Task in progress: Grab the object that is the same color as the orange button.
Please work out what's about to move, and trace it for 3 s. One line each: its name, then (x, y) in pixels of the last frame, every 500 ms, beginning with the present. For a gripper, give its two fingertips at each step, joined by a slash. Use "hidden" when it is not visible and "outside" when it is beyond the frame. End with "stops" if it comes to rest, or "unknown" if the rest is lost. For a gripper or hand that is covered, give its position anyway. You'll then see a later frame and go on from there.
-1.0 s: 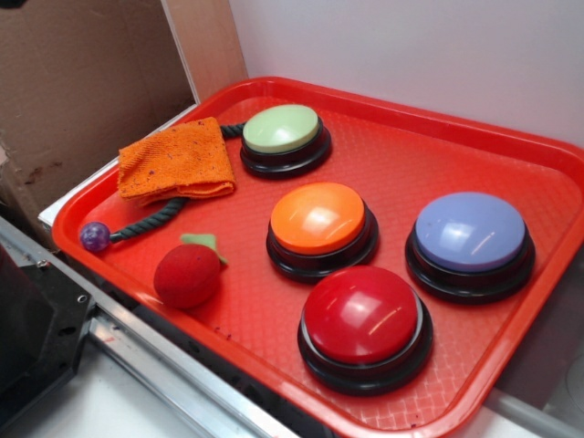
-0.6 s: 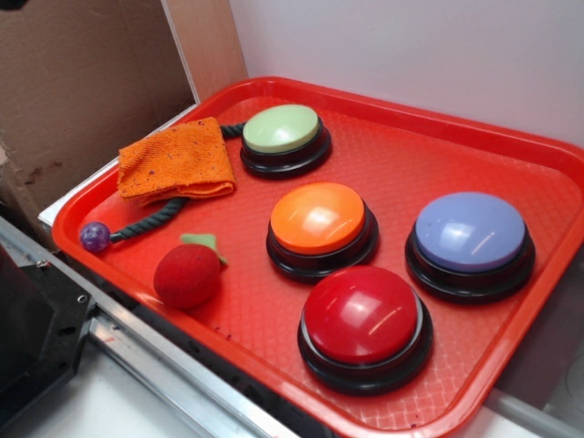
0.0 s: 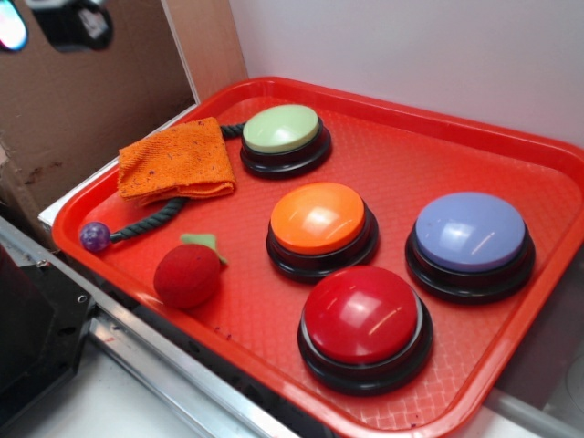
folded orange cloth: (177, 162) (177, 162) (177, 162) (180, 163) (186, 151) (191, 128) (196, 105)
robot's right gripper: (22, 52)/(91, 46) (69, 128)/(138, 105) (106, 160)/(169, 135) (136, 181)/(192, 158) (157, 176)/(189, 163) (152, 148)/(173, 142) (166, 101)/(187, 100)

